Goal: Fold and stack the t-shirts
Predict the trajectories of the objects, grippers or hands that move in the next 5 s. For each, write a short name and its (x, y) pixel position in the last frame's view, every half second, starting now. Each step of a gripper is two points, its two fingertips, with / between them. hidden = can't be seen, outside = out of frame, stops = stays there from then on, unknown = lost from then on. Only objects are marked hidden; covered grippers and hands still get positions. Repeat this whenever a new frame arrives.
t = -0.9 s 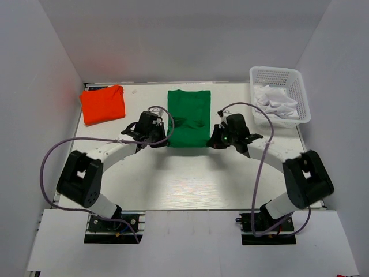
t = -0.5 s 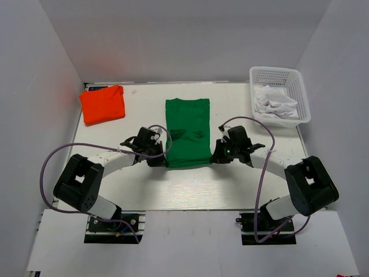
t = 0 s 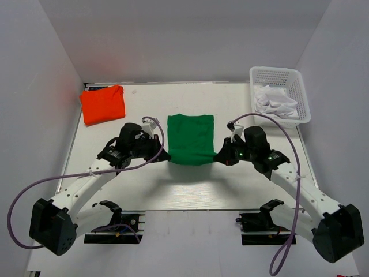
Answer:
green t-shirt: (191, 140) (192, 140) (193, 138) (192, 132) (189, 128) (189, 128) (189, 128) (191, 126) (166, 110) (136, 106) (120, 91)
robot's left gripper: (170, 157)/(170, 157) (171, 149)/(171, 149) (171, 127)/(171, 127) (170, 116)/(170, 116) (164, 115)/(168, 113) (157, 127)/(173, 122) (164, 134)/(177, 130) (175, 126)/(175, 126) (155, 101)/(155, 101) (124, 94)/(124, 94) (110, 81)/(110, 81)
robot's right gripper: (214, 158)/(214, 158) (217, 147)/(217, 147) (216, 128)/(216, 128) (211, 116)/(211, 116) (202, 114)/(210, 114) (202, 116)/(215, 117) (208, 121)/(221, 122) (215, 124)/(229, 125) (220, 126)/(235, 127) stops

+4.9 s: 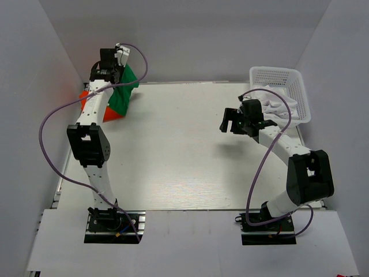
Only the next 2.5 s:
green t-shirt: (122, 91) (111, 95) (105, 101) (102, 103) (99, 103) (97, 103)
robot's left gripper: (112, 80)/(112, 80) (100, 83)/(100, 83) (90, 98)/(90, 98) (75, 97)/(92, 95) (100, 85)/(117, 84) (159, 129)/(174, 131)
robot's right gripper: (221, 128)/(237, 129) (220, 124)/(236, 125) (219, 118)/(235, 120) (217, 117)/(233, 119) (215, 121)/(230, 122) (218, 136)/(233, 138)

